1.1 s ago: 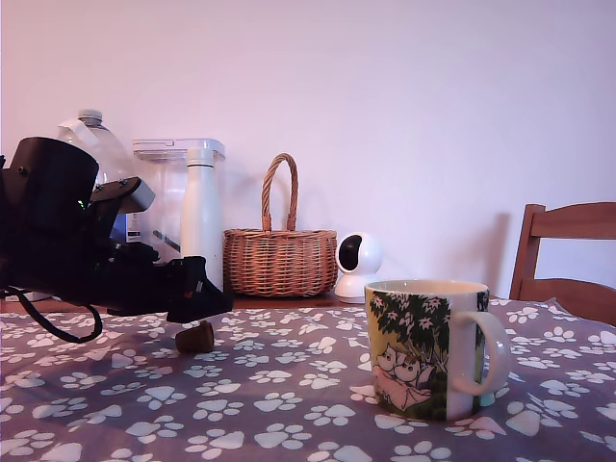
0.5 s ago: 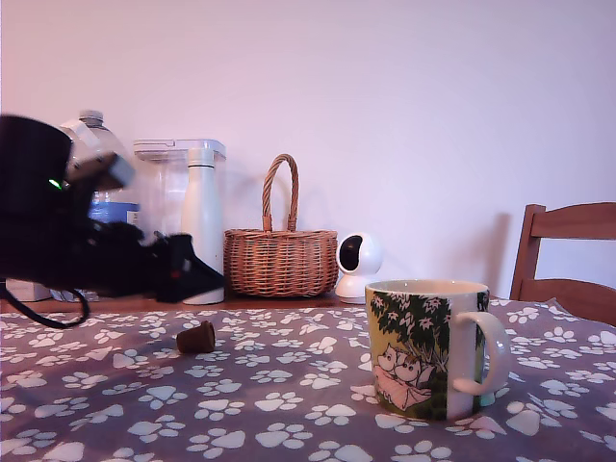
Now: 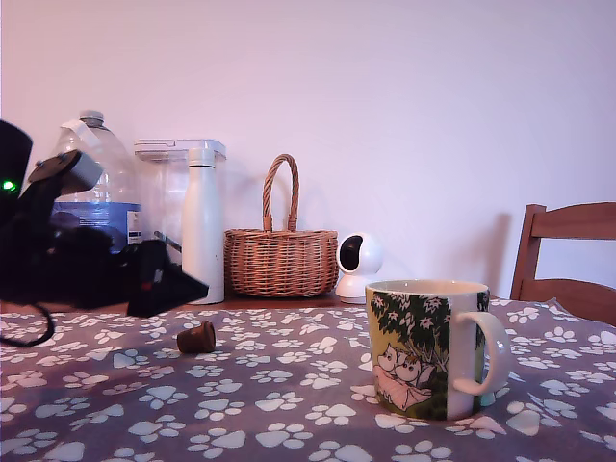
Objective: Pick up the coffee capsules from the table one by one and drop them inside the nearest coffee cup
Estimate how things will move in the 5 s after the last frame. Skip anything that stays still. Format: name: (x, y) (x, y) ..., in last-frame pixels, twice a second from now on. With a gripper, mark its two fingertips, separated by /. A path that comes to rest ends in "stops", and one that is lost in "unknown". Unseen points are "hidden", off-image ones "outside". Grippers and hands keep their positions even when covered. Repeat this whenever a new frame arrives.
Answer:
brown coffee capsule: (196, 339) (196, 339) (196, 339) (196, 339) (197, 339) (203, 339) (203, 331) (221, 296) (251, 245) (282, 194) (315, 172)
gripper: (169, 290)/(205, 290) (149, 310)/(186, 312) (172, 319)/(205, 326) (185, 332)/(211, 350) (194, 340)/(209, 352) (197, 345)/(205, 351) (197, 344)/(204, 349) (206, 270)/(213, 272) (221, 208)/(226, 205) (268, 197)/(273, 191) (312, 184)/(318, 178)

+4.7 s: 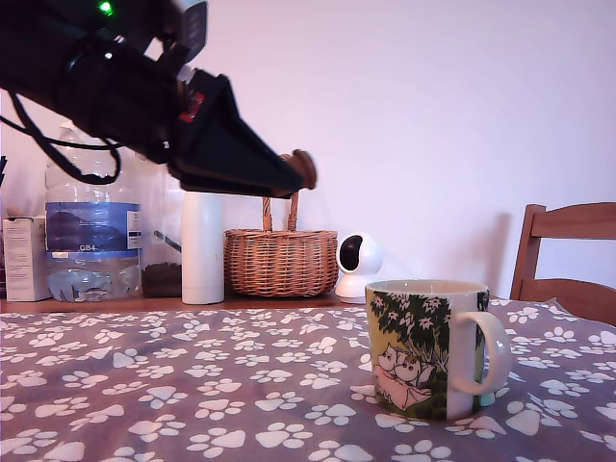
brown coffee capsule: (294, 173) (330, 171) (366, 168) (396, 214) (423, 272) hidden hidden hidden hidden hidden hidden
gripper: (291, 191)/(297, 185) (318, 187)/(325, 181) (362, 173)/(372, 168) (405, 240)/(417, 238) (411, 286)/(423, 286) (415, 285)/(429, 286) (416, 278)/(454, 277) (425, 230)/(432, 228) (362, 260)/(362, 260) (224, 232)/(225, 232) unknown

